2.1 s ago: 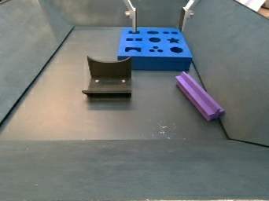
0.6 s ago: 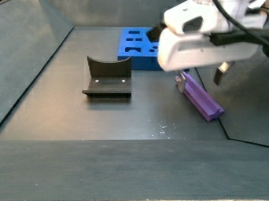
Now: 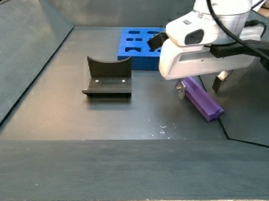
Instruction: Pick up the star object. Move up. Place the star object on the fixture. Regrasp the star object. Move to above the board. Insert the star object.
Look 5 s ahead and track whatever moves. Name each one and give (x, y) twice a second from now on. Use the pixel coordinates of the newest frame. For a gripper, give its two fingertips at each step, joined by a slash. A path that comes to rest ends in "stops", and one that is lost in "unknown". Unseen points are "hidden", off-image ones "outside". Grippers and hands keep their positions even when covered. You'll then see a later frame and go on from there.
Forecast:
purple star peg: (199, 96) (199, 96) (197, 97) (195, 97) (192, 98) (191, 98) (196, 85) (199, 76) (203, 63) (211, 44) (205, 26)
gripper: (183, 96)/(213, 91) (176, 99)/(205, 93) (173, 102)/(202, 96) (181, 100)/(194, 98) (183, 101)/(196, 99) (182, 100)/(195, 98) (185, 89)/(199, 86) (187, 79)/(201, 76) (190, 66)/(206, 64) (196, 48)/(213, 46) (190, 32)/(207, 31)

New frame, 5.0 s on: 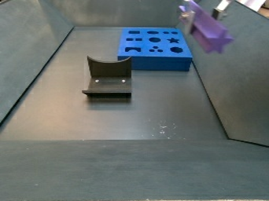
purple star peg: (205, 26) (185, 18) (168, 15) (152, 15) (139, 15) (127, 15) (117, 18) (113, 34) (110, 48) (109, 55) (107, 63)
gripper: (190, 32)/(207, 31) (172, 25)/(189, 25) (155, 22)/(172, 23) (140, 20)/(156, 21) (129, 19)/(145, 20) (117, 18)/(133, 19) (106, 17)/(122, 18) (102, 26)/(117, 26) (102, 52)/(116, 52) (102, 65)/(115, 65) (92, 62)/(122, 62)

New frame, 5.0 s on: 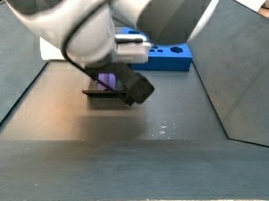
gripper: (92, 62)/(122, 62) (88, 42)/(121, 42) (84, 16)/(119, 15) outside outside outside outside outside outside (88, 2)/outside (92, 30)/(124, 28)

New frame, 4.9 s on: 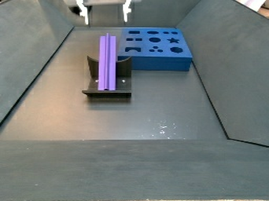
purple star peg: (107, 63) (109, 62) (108, 55) (108, 36) (110, 14) hidden hidden hidden hidden hidden (161, 0)
gripper: (92, 26)/(124, 24) (94, 46)/(124, 44) (102, 45)/(115, 43) (101, 24)/(116, 21) outside outside outside outside outside outside outside

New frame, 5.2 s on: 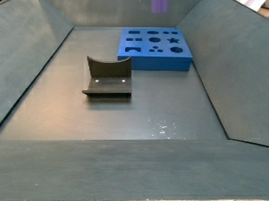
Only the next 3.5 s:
purple star peg: (161, 0) (173, 8) (171, 14) (176, 17) (176, 18) (176, 18) (175, 20) (173, 27)
gripper: outside outside outside/(177, 0) (172, 2)/(183, 3) (172, 3)/(183, 4) (172, 3)/(182, 5) (171, 5)/(181, 6) (168, 18)/(178, 19)

